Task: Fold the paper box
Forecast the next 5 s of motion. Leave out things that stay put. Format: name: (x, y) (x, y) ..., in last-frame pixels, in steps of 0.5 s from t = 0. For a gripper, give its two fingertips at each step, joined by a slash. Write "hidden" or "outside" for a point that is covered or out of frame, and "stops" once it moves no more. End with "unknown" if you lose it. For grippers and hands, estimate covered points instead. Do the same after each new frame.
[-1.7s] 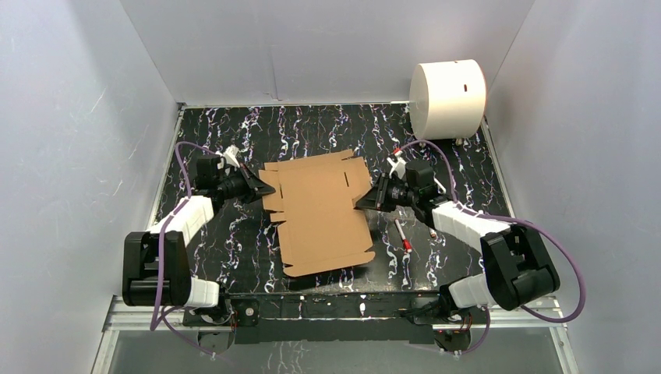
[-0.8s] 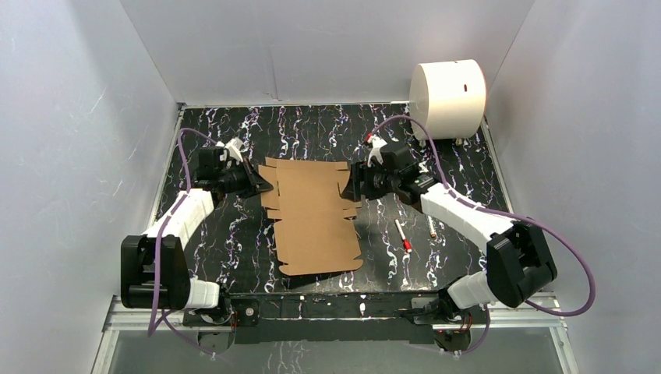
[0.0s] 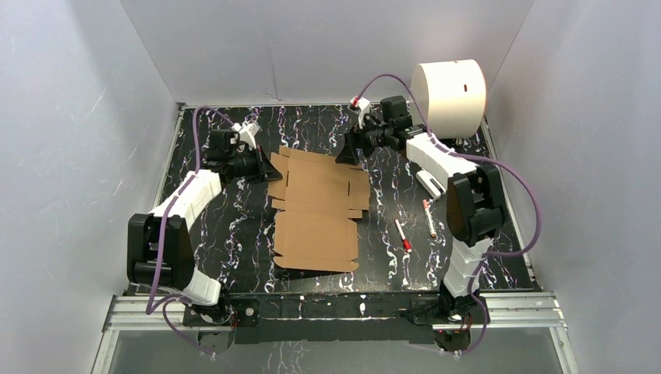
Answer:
robot's left gripper: (282, 176)/(282, 176) (285, 180)/(285, 180) (286, 180)/(286, 180) (287, 181)/(287, 181) (283, 186)/(284, 186) (272, 190)/(280, 185) (261, 185)/(272, 178) (255, 155)/(267, 149) (271, 159)/(281, 154) (283, 168)/(289, 164) (283, 166)/(290, 161)
robot's right gripper: (336, 160)/(348, 147) (336, 160)/(342, 148) (333, 168)/(336, 160) (334, 171)/(335, 170) (333, 171)/(333, 171) (330, 172)/(330, 172) (330, 169)/(330, 169) (328, 172)/(328, 172) (324, 171)/(324, 171) (323, 164)/(323, 164) (324, 163)/(324, 163)

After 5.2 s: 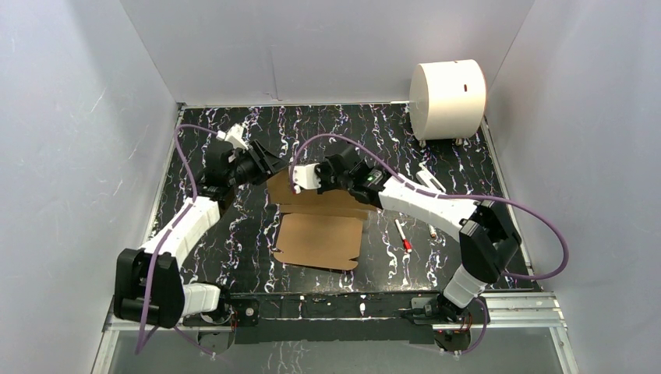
brown cardboard box blank: (318, 218) (317, 222) (319, 224) (318, 226) (317, 229) (316, 231) (316, 231) (316, 231) (316, 231) (318, 227) (318, 226)
robot's left gripper: (281, 168)/(288, 163) (269, 172)/(277, 166) (277, 177)/(283, 173) (286, 180)/(291, 177) (278, 189)/(285, 184) (267, 214)/(277, 207) (271, 217)/(281, 211) (279, 212)/(284, 210) (288, 211)/(292, 210) (290, 202)/(294, 202) (285, 193)/(292, 193)
robot's right gripper: (326, 168)/(326, 168) (324, 176)/(324, 176) (324, 179)/(324, 179) (326, 182)/(326, 182) (329, 191)/(329, 191) (329, 193)/(329, 192) (329, 193)/(329, 193) (329, 193)/(329, 193) (328, 193)/(328, 193) (323, 188)/(323, 188) (327, 185)/(327, 185)

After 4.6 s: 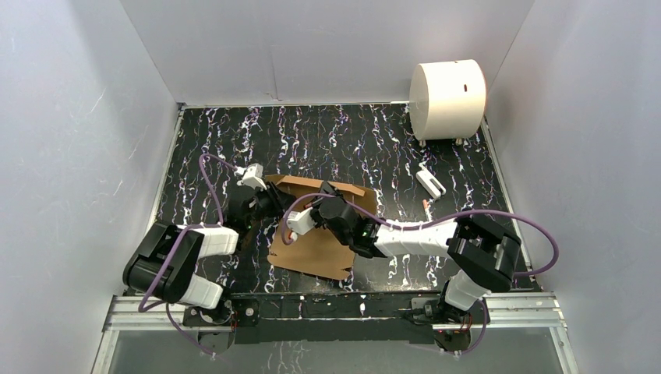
brown cardboard box blank: (319, 225) (318, 226) (317, 227) (315, 227) (316, 228) (319, 228) (322, 228) (324, 232) (321, 236) (324, 236) (345, 210)
robot's left gripper: (291, 198)/(295, 197) (280, 189)/(288, 189) (262, 190)/(272, 189) (269, 182)/(276, 184) (278, 186)/(278, 186) (282, 193)/(282, 193) (286, 196)/(286, 196) (290, 201)/(290, 201) (293, 203)/(293, 203) stops
robot's right gripper: (324, 183)/(324, 183) (328, 186)/(328, 186) (329, 188)/(329, 187) (329, 189)/(329, 189) (330, 187)/(330, 187) (330, 182)/(330, 182) (329, 181)/(329, 181) (330, 187)/(330, 187) (331, 199)/(330, 194) (322, 207)/(322, 192) (318, 191)/(327, 169)

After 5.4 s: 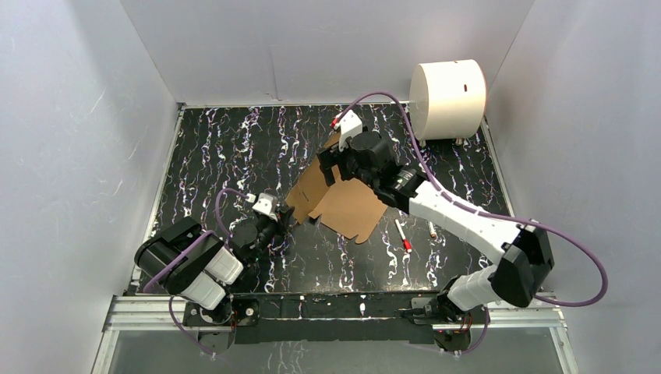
brown cardboard box blank: (340, 192) (343, 195) (344, 196) (345, 195) (347, 192) (351, 193) (358, 193) (371, 193) (376, 187) stops
white marker with red cap: (403, 236) (403, 236) (403, 236) (403, 236) (403, 236) (403, 236) (404, 235) (409, 236) (415, 239) stops
robot's left gripper: (294, 207)/(294, 207) (295, 207)/(295, 207) (296, 207)/(296, 207) (297, 207)/(297, 207) (298, 203)/(298, 203) (302, 201)/(302, 201) (309, 211)/(310, 212) (317, 219)/(320, 220) (305, 211)/(320, 216) (316, 211)/(331, 214) (329, 211)/(338, 213)
robot's right gripper: (322, 165)/(349, 150) (315, 151)/(337, 149) (322, 147)/(336, 148) (328, 154)/(338, 155) (336, 156)/(338, 156) (339, 156)/(340, 157) (338, 157)/(339, 157) (341, 166)/(343, 166) (348, 161)/(349, 161) stops

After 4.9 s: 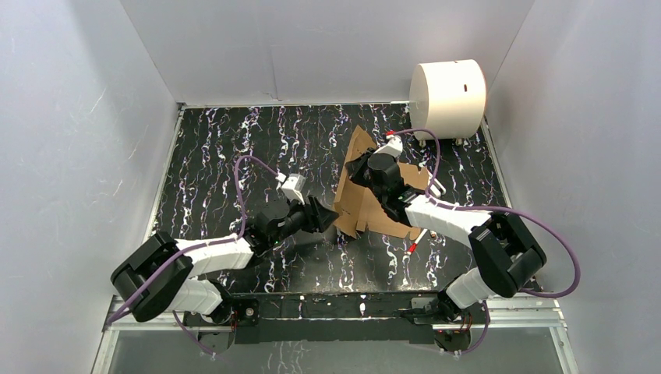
brown cardboard box blank: (378, 188) (379, 185) (372, 183) (355, 190) (331, 195) (334, 204) (332, 208) (325, 210) (328, 216) (337, 222) (340, 229)
robot's left gripper: (328, 211)/(337, 213) (331, 213)/(332, 213) (323, 200)/(323, 200) (308, 198)/(308, 198) (283, 190)/(283, 190) (289, 196)/(289, 196) (289, 196)/(289, 196) (286, 182)/(290, 184) (272, 169)/(284, 171) (264, 174)/(280, 176) (276, 183)/(290, 189)
robot's right gripper: (348, 163)/(350, 163) (348, 160)/(349, 160) (333, 155)/(349, 156) (338, 157)/(362, 134) (348, 171)/(357, 140) (344, 164)/(344, 139) (344, 154)/(344, 150) (349, 158)/(349, 158) (353, 168)/(353, 168) (367, 177)/(367, 177) (369, 186)/(369, 186)

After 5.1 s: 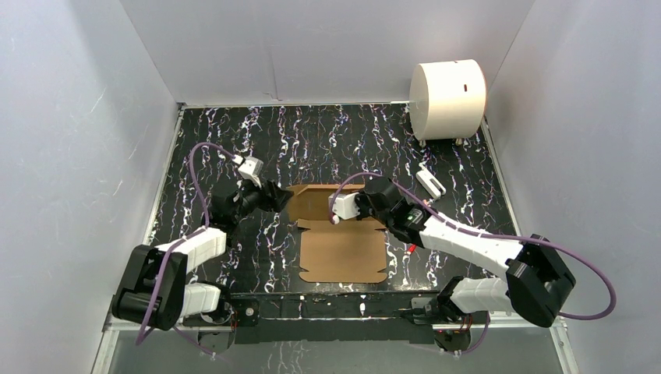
brown cardboard box blank: (341, 231) (342, 228) (338, 217) (337, 214) (334, 216) (331, 217) stops
robot's left gripper: (278, 186)/(292, 192) (292, 197)/(293, 198) (295, 189)/(295, 189) (298, 187)/(299, 188) (298, 194)/(302, 195) (295, 195)/(306, 199) (285, 185)/(302, 192) (258, 179)/(273, 182) (250, 178)/(262, 178) (272, 187)/(279, 189) (282, 195)/(288, 198)
robot's right gripper: (368, 186)/(368, 186) (364, 183)/(364, 183) (359, 171)/(359, 171) (353, 174)/(353, 174) (350, 183)/(350, 183) (348, 187)/(348, 187) (348, 188)/(348, 188) (347, 188)/(347, 188) (346, 188)/(346, 188) (346, 184)/(346, 184) (345, 182)/(345, 182)

